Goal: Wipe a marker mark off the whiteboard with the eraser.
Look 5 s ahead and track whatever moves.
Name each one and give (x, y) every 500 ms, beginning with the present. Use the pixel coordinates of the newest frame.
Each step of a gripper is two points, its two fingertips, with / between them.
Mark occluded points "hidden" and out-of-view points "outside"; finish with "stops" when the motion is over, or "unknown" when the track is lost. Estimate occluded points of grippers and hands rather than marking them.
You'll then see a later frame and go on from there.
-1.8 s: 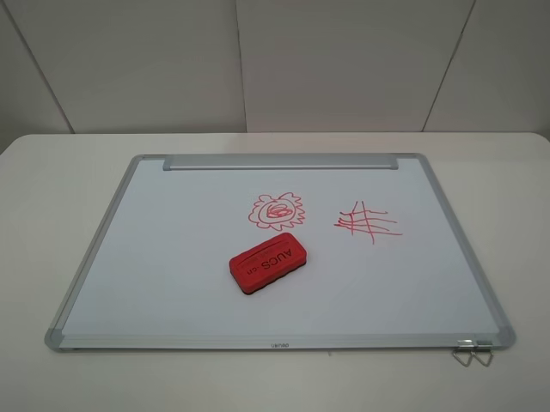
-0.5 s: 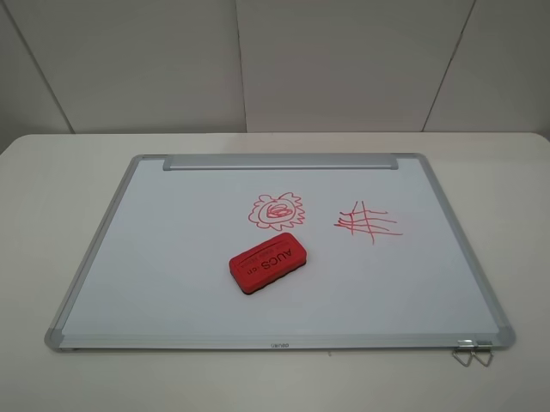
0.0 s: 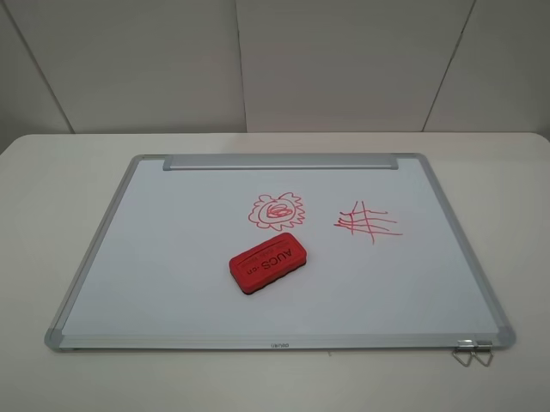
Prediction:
red whiteboard eraser: (268, 263) (268, 263) (268, 263) (268, 263) (268, 263) (268, 263) (268, 263) (268, 263) (268, 263) (267, 263) (250, 226)
black robot gripper: outside outside (395, 258)/(386, 244) (312, 264)/(309, 241) (280, 267)/(270, 241) (284, 271)/(264, 245) (284, 275)/(263, 248) (283, 277)/(262, 250) (283, 276)/(263, 251) (282, 276)/(263, 251) (251, 244)/(250, 216)

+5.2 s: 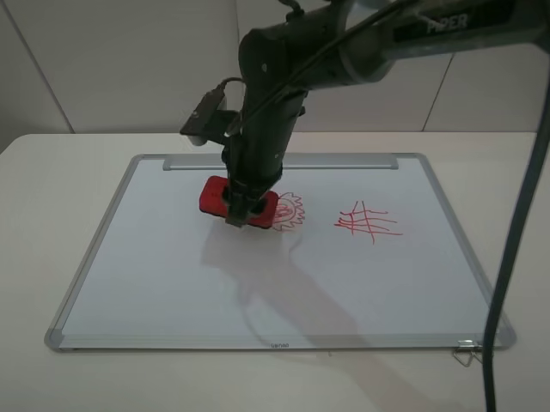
red whiteboard eraser: (239, 203) (240, 203) (246, 209) (252, 209) (255, 208) (298, 190) (296, 194) (253, 214) (233, 227) (261, 214) (272, 211)
black robot gripper: (232, 224)/(242, 194) (228, 217)/(256, 194) (231, 221)/(266, 206) (237, 221)/(271, 207) (240, 223)/(275, 207) (283, 203)/(316, 190) (283, 208)/(314, 193) (242, 231)/(274, 210) (222, 247)/(254, 224) (250, 231)/(282, 212) (261, 229)/(292, 209)

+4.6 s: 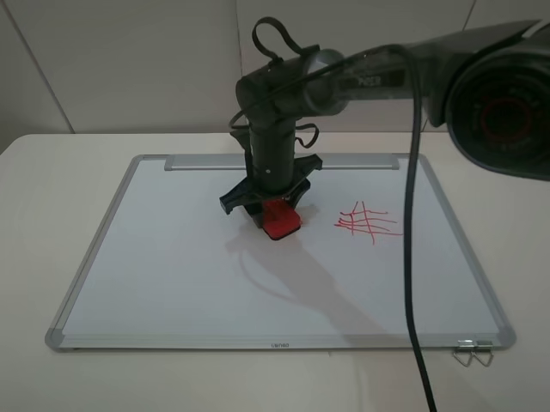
red whiteboard eraser: (270, 209) (273, 212) (275, 214) (251, 234) (259, 229) (328, 224) (416, 251) (445, 267) (445, 277) (440, 282) (440, 282)
black robot gripper: (259, 227)/(290, 208) (262, 230)/(293, 210) (265, 233)/(297, 212) (240, 256)/(273, 230) (246, 251)/(281, 227) (310, 241)/(351, 224) (395, 265)/(439, 252) (423, 280)/(469, 269) (424, 291)/(470, 280) (414, 289)/(476, 278) (422, 247)/(462, 239)

